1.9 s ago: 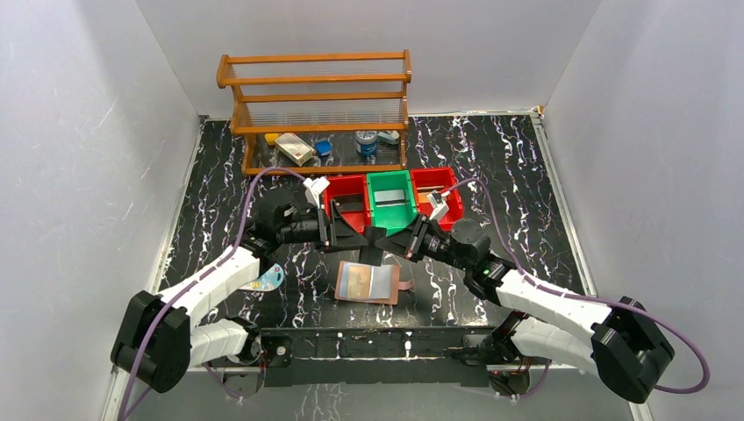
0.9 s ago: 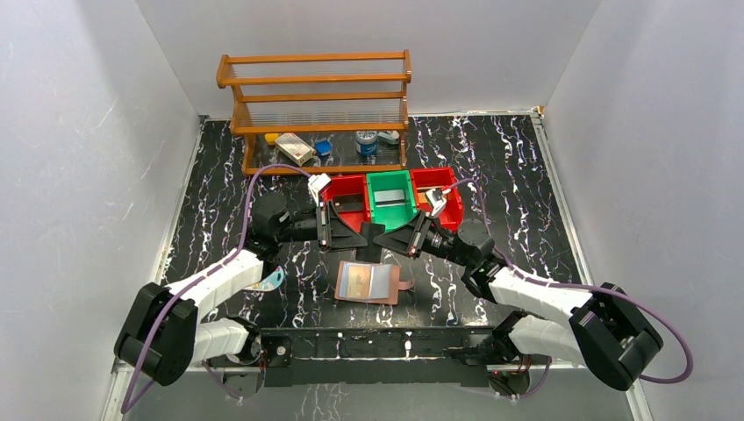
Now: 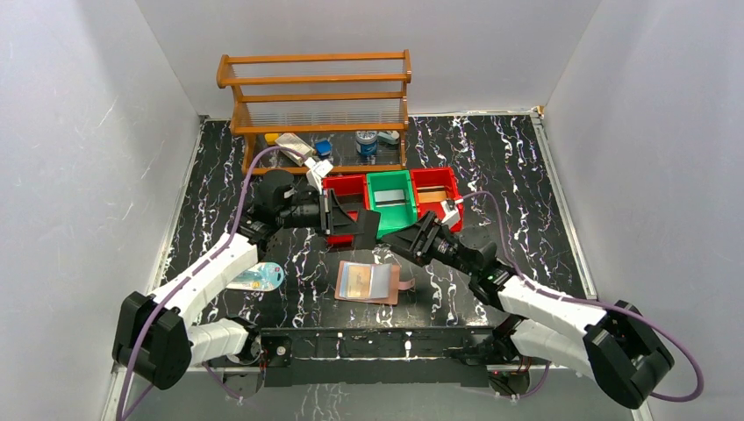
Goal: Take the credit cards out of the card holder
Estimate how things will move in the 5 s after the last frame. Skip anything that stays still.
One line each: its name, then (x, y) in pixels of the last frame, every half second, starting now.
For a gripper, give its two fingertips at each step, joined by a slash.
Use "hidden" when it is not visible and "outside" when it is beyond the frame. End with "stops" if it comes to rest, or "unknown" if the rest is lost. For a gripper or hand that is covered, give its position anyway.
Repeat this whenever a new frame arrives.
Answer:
black credit card: (366, 229) (335, 218) (333, 207) hidden hidden hidden hidden hidden hidden hidden (348, 204)
left gripper: (363, 230)/(362, 226) (332, 224)/(331, 218) (328, 211)/(328, 207) (335, 210)/(335, 205) (343, 209)/(343, 204) (350, 208)/(351, 204) (350, 209)/(351, 204) (349, 209)/(350, 204) (349, 210)/(350, 205) (346, 214)/(351, 202) (320, 228)/(329, 198)
right gripper: (382, 244)/(388, 234) (395, 235)/(401, 224) (397, 235)/(404, 223) (401, 235)/(408, 223) (405, 234)/(412, 223) (409, 234)/(416, 222) (412, 235)/(419, 223) (415, 235)/(422, 224) (417, 236)/(424, 225) (413, 237)/(421, 225) (387, 241)/(396, 225)

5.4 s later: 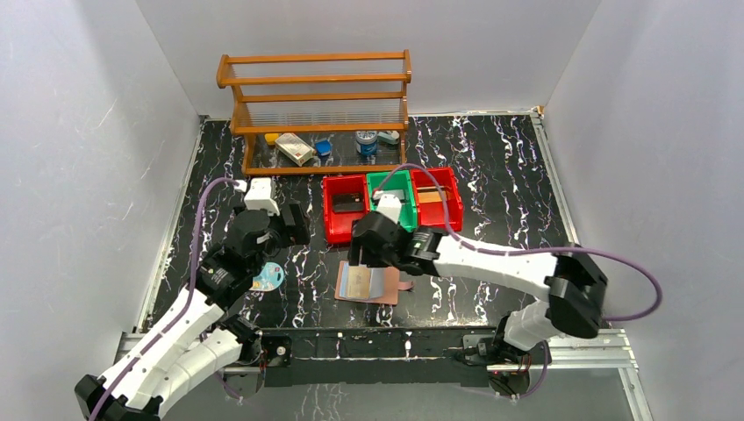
left gripper: (305, 244)/(298, 207) (306, 249)/(300, 210) (307, 249)/(301, 211) (307, 250)/(302, 211) (310, 252)/(305, 212) (313, 254)/(309, 214) (310, 254)/(304, 213) (307, 255)/(304, 214) (309, 256)/(306, 215) (320, 258)/(315, 218) (335, 267)/(324, 238)
right gripper: (352, 263)/(353, 241) (344, 271)/(337, 242) (346, 274)/(337, 248) (348, 277)/(338, 254) (359, 280)/(348, 260) (366, 277)/(357, 261) (352, 272)/(342, 263) (351, 277)/(340, 267) (354, 278)/(345, 272) stops

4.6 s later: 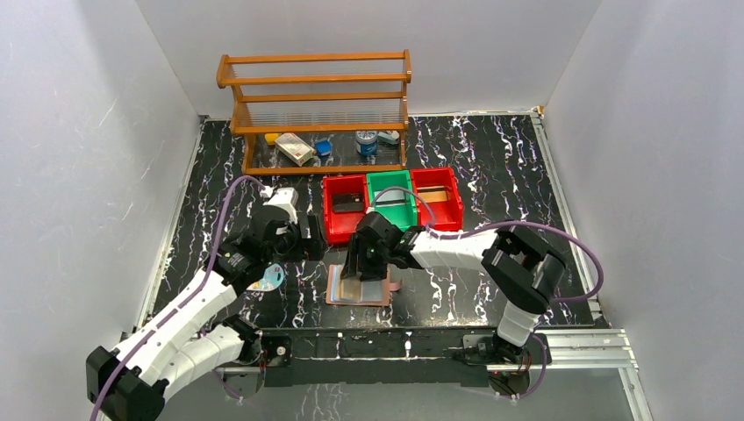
left gripper: (321, 258)/(316, 219) (337, 268)/(325, 240) (343, 279)/(335, 260) (348, 288)/(342, 276) (347, 287)/(342, 275) (355, 281)/(349, 270) (365, 279)/(357, 263) (362, 275)/(353, 251) (362, 274)/(353, 250) (366, 277)/(357, 257) (368, 281)/(360, 264)
right gripper: (357, 280)/(342, 277) (358, 280)/(342, 277) (360, 281)/(344, 276) (362, 281)/(345, 276) (363, 279)/(346, 274) (369, 270)/(351, 261) (379, 267)/(364, 255) (382, 267)/(369, 256) (380, 275)/(367, 265) (382, 283)/(370, 273) (382, 287)/(370, 278)

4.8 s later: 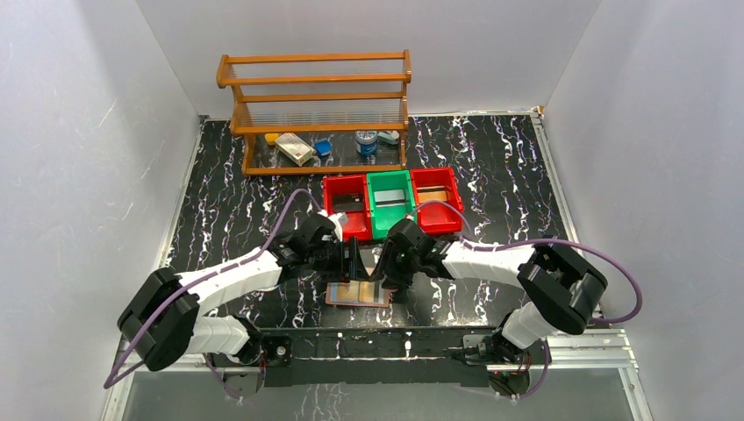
orange credit card with black stripe: (370, 285) (368, 285) (367, 285) (366, 285) (366, 285) (364, 284) (362, 284) (362, 284) (359, 281) (351, 264) (348, 246)
left gripper: (369, 279)/(360, 261) (366, 283)/(360, 268) (364, 287)/(360, 275) (362, 291)/(359, 281) (360, 290)/(356, 282) (357, 289)/(354, 283) (355, 288)/(352, 283) (357, 288)/(354, 282) (358, 287)/(355, 280) (351, 271)/(347, 264) (346, 253)/(343, 247)
right gripper: (382, 287)/(371, 278) (381, 287)/(370, 278) (380, 287)/(369, 279) (379, 287)/(369, 279) (379, 287)/(369, 279) (380, 287)/(370, 279) (380, 281)/(369, 272) (375, 284)/(364, 277) (373, 286)/(363, 279) (374, 272)/(364, 264) (374, 255)/(366, 245)

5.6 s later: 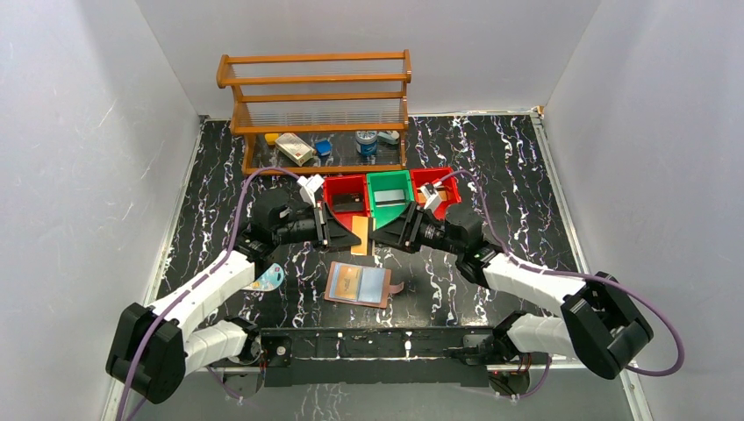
orange credit card with black stripe: (363, 236) (366, 237) (368, 238) (385, 230) (422, 211) (424, 204) (424, 199) hidden (431, 195) (431, 195) hidden
left gripper: (360, 243)/(358, 238) (362, 243)/(360, 238) (363, 242)/(361, 237) (357, 243)/(348, 228) (342, 242)/(330, 218) (338, 243)/(324, 214) (335, 245)/(319, 212) (330, 247)/(314, 214) (321, 253)/(311, 215) (316, 255)/(307, 216) (315, 256)/(306, 216)
right gripper: (374, 242)/(371, 233) (376, 241)/(374, 234) (378, 240)/(378, 235) (393, 232)/(393, 227) (424, 216)/(423, 211) (428, 210)/(426, 204) (429, 204)/(427, 198) (430, 201)/(428, 195) (427, 195)/(426, 189) stops

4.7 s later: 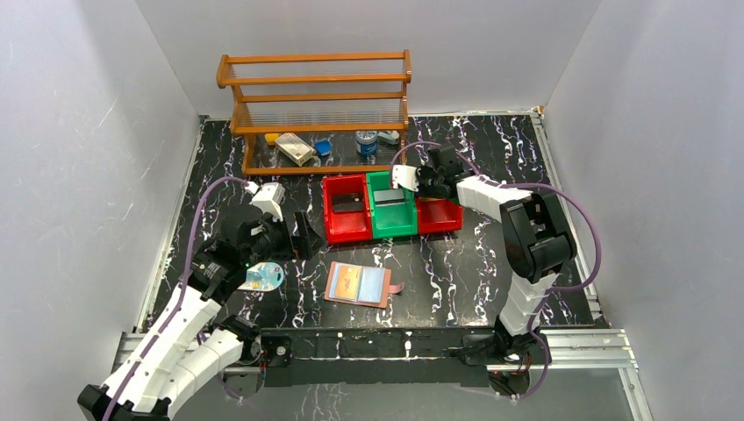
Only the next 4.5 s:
left gripper: (315, 256)/(306, 216) (315, 256)/(306, 216) (316, 255)/(308, 215) (317, 252)/(307, 213) (304, 249)/(292, 210) (304, 253)/(293, 213) (314, 260)/(306, 219) (341, 267)/(327, 234) (343, 275)/(335, 252) (345, 284)/(341, 268)
right gripper: (423, 194)/(422, 188) (424, 200)/(423, 192) (432, 192)/(420, 176) (404, 210)/(402, 188) (370, 249)/(376, 225) (362, 271)/(359, 255) (358, 289)/(348, 283) (360, 291)/(352, 285) stops

